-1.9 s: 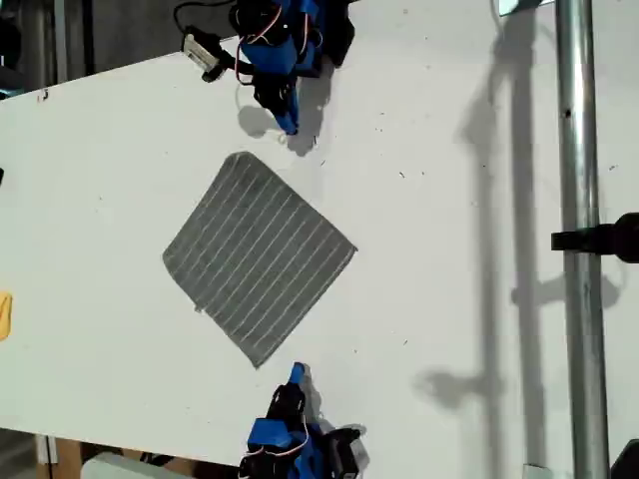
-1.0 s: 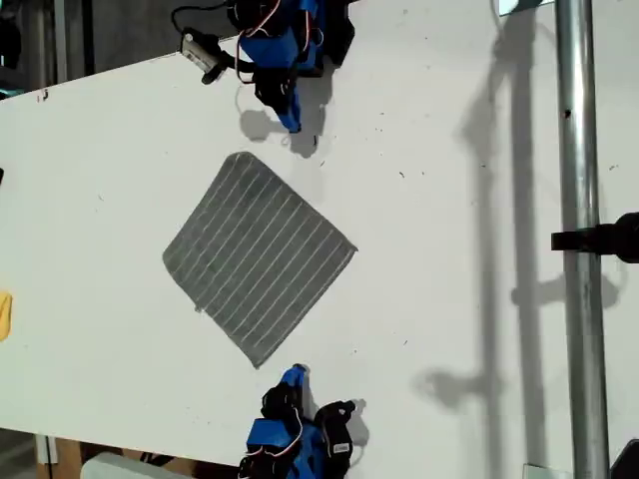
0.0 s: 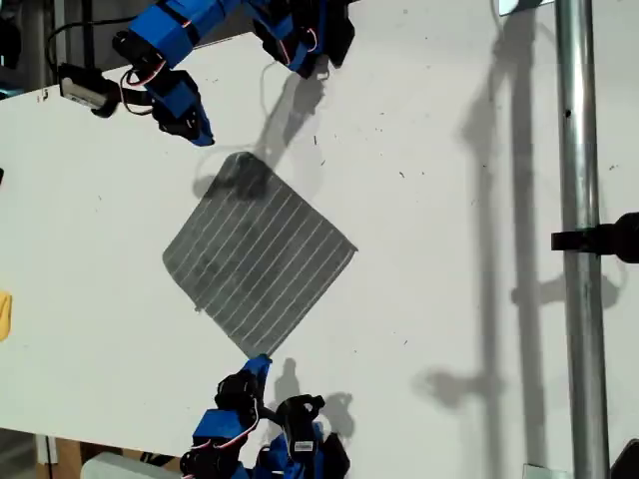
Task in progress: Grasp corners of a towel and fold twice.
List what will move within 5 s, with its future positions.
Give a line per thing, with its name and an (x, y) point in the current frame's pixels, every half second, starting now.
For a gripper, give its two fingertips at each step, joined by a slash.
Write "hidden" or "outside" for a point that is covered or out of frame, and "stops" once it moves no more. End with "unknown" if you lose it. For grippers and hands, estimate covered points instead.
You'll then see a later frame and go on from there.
gray striped towel: (256, 255) (256, 255) (256, 255) (256, 255) (257, 257) (269, 265) (279, 265) stops
robot's left gripper: (262, 350)/(262, 350) (261, 350)/(261, 350) (262, 349)/(262, 349) (262, 351)/(262, 351) (259, 351)/(259, 351) (259, 352)/(259, 352) (260, 356)/(260, 356) (264, 352)/(264, 352) (269, 346)/(269, 346) (271, 344)/(271, 344) (274, 343)/(274, 343)
robot's right gripper: (204, 134)/(204, 134) (192, 144)/(192, 144) (206, 153)/(206, 154) (226, 159)/(226, 159) (242, 165)/(242, 165) (268, 176)/(268, 176) (291, 173)/(291, 174) (233, 160)/(233, 160) (221, 159)/(221, 160) (235, 162)/(236, 167) (274, 152)/(288, 175)

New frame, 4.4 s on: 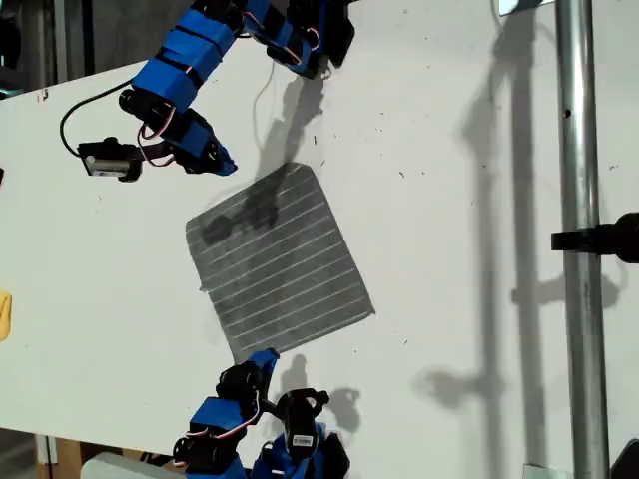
gray striped towel: (279, 265) (278, 265) (277, 264) (277, 263) (277, 263) (277, 263) (277, 263) (277, 263) (277, 265) (300, 267) (299, 268)
robot's left gripper: (270, 344)/(270, 344) (274, 344)/(274, 344) (276, 342)/(276, 342) (282, 340)/(282, 340) (311, 315)/(310, 339) (336, 305)/(331, 329) (352, 298)/(345, 321) (357, 291)/(350, 313) (357, 286)/(357, 287) (370, 317)/(369, 318) (349, 340)/(349, 341)
robot's right gripper: (226, 161)/(227, 161) (268, 153)/(281, 176) (285, 156)/(299, 176) (288, 169)/(289, 170) (289, 169)/(289, 170) (289, 173)/(289, 173) (291, 174)/(291, 175) (292, 175)/(292, 176) (293, 177)/(293, 177) (328, 177)/(328, 177) (307, 185)/(308, 185)

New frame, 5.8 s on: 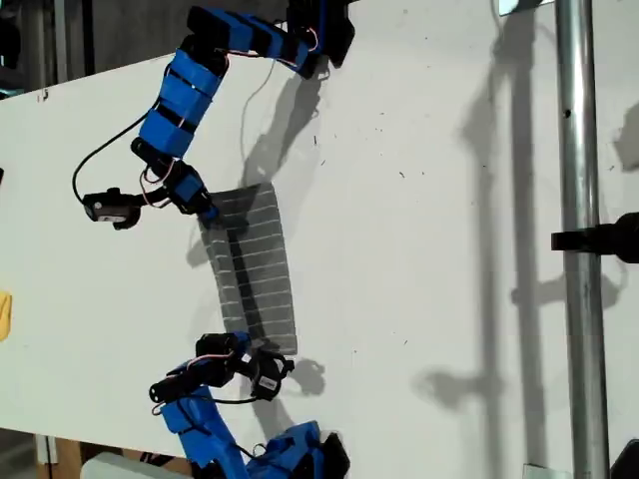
gray striped towel: (252, 269) (265, 269) (265, 261) (267, 254) (267, 253) (267, 253) (267, 253) (267, 253) (273, 237) (296, 157) (294, 164)
robot's left gripper: (251, 337)/(251, 338) (282, 335)/(282, 336) (287, 348)/(285, 359) (276, 390)/(279, 409) (285, 376)/(286, 377) (306, 365)/(306, 365) stops
robot's right gripper: (206, 197)/(206, 197) (251, 187)/(251, 187) (258, 178)/(261, 185) (243, 116)/(242, 141) (289, 101)/(282, 124) (293, 108)/(284, 137) (250, 132)/(251, 166) (260, 166)/(257, 197) (261, 176)/(261, 177) (260, 133)/(260, 134) (274, 159)/(275, 180)

